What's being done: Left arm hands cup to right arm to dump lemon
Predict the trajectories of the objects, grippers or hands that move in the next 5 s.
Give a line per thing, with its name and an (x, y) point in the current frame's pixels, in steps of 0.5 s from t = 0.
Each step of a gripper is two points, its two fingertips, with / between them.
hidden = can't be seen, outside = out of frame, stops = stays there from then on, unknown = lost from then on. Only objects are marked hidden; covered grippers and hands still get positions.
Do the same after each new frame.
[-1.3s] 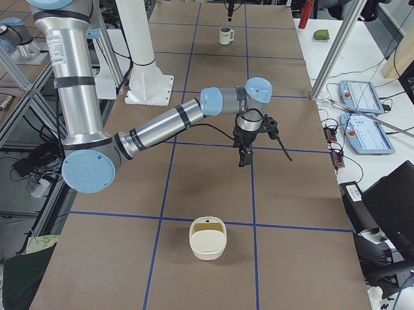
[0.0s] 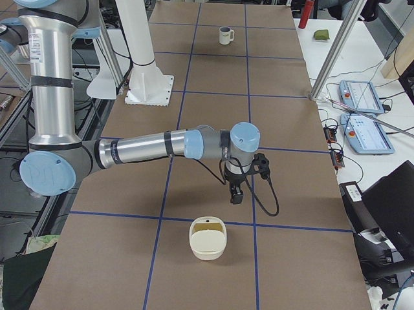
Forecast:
robot's right gripper: (228, 181)/(233, 202) (227, 188)/(231, 210) (229, 193)/(232, 216) (227, 197)/(229, 221) (226, 200)/(228, 224) (226, 202)/(228, 226) stops

